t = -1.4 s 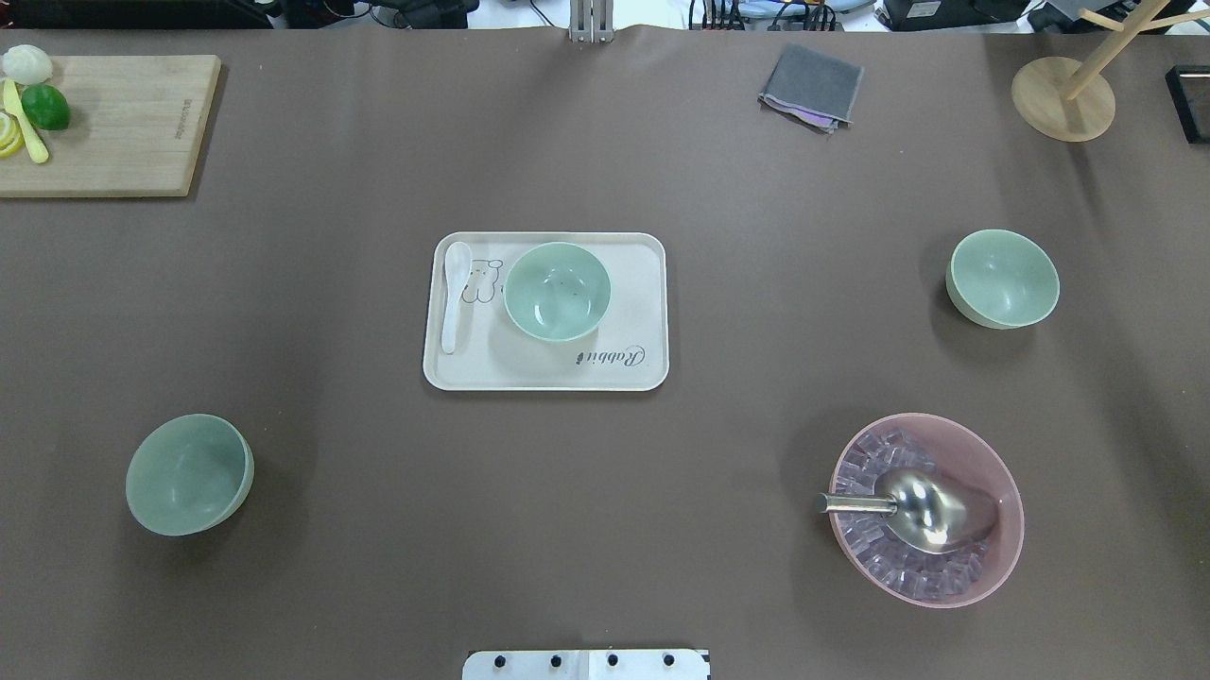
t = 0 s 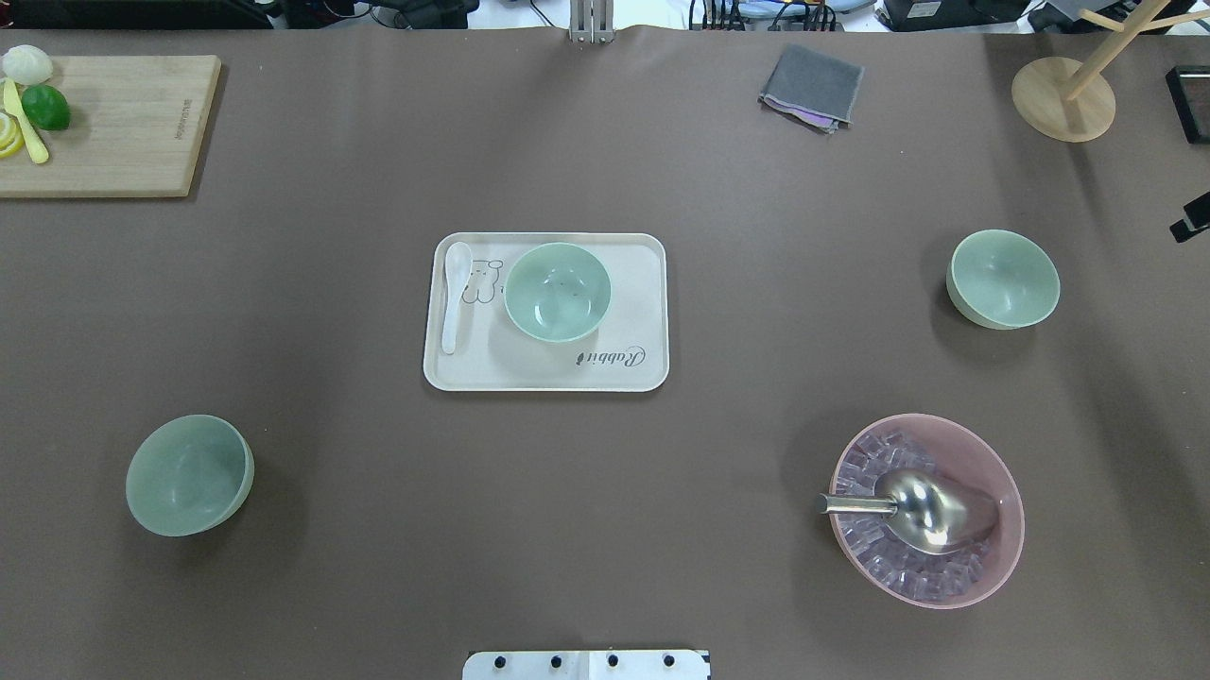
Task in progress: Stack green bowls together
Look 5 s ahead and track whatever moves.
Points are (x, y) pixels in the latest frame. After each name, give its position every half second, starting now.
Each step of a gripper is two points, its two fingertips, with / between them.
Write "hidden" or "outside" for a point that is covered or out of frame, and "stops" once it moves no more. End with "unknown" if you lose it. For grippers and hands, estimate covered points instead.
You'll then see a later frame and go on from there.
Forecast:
pale green bowl: (191, 474) (191, 474) (191, 474) (191, 474) (191, 474) (191, 474) (203, 470) (247, 455) (406, 353) (533, 282) (560, 276)
pale green bowl: (1002, 280) (1002, 280) (1002, 280) (1002, 280) (1002, 280) (994, 281) (973, 271) (939, 240) (878, 196) (822, 182) (765, 177)
robot's left gripper: outside outside outside/(40, 356) (16, 405)/(89, 399) (59, 442)/(126, 442) (109, 471)/(166, 472) (139, 478)/(163, 478) (193, 469)/(195, 469) (366, 358)/(369, 357) (483, 297)/(486, 296) (511, 290)/(514, 289)
robot's right gripper: (1174, 234)/outside (1087, 238)/(1149, 226) (1045, 245)/(1099, 233) (1026, 258)/(1071, 246) (1013, 266)/(1051, 255) (1015, 268)/(1037, 262) (1019, 265)/(1022, 265) (982, 231)/(985, 231) (920, 185)/(922, 185) (868, 182)/(870, 182) (816, 177)/(819, 177)

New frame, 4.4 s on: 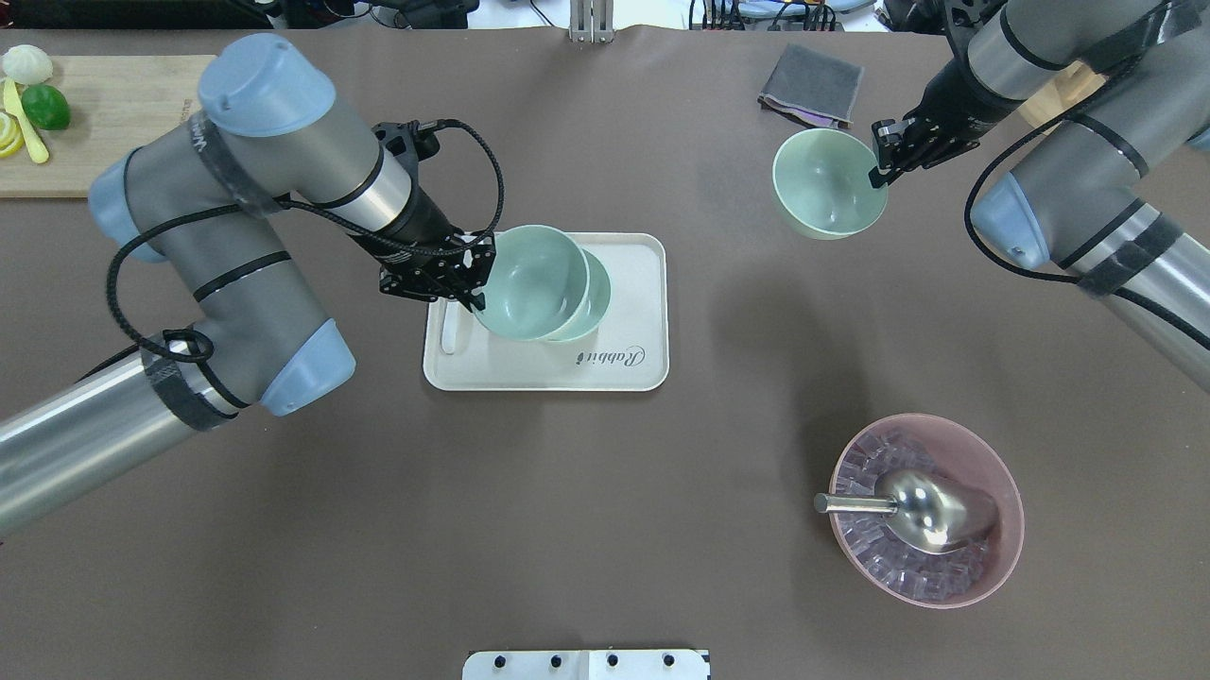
pale green bowl: (529, 283) (556, 277) stops
pale green bowl: (830, 183) (773, 178) (692, 183) (603, 212) (549, 250) (553, 261) (557, 272) stops
robot's left gripper: (473, 302)/(476, 301) (510, 291)/(512, 290) (488, 279)/(519, 269) (320, 221)/(385, 196) (218, 211)/(280, 188) (208, 211)/(271, 187) (143, 206)/(207, 189) outside/(33, 227) outside outside outside
robot's right gripper: (874, 182)/(877, 181) (824, 177)/(827, 177) (738, 191)/(741, 192) (650, 215)/(653, 216) (605, 262)/(609, 262) (602, 252)/(649, 259) (773, 173)/(839, 183) (1069, 148)/(1132, 142) outside outside outside

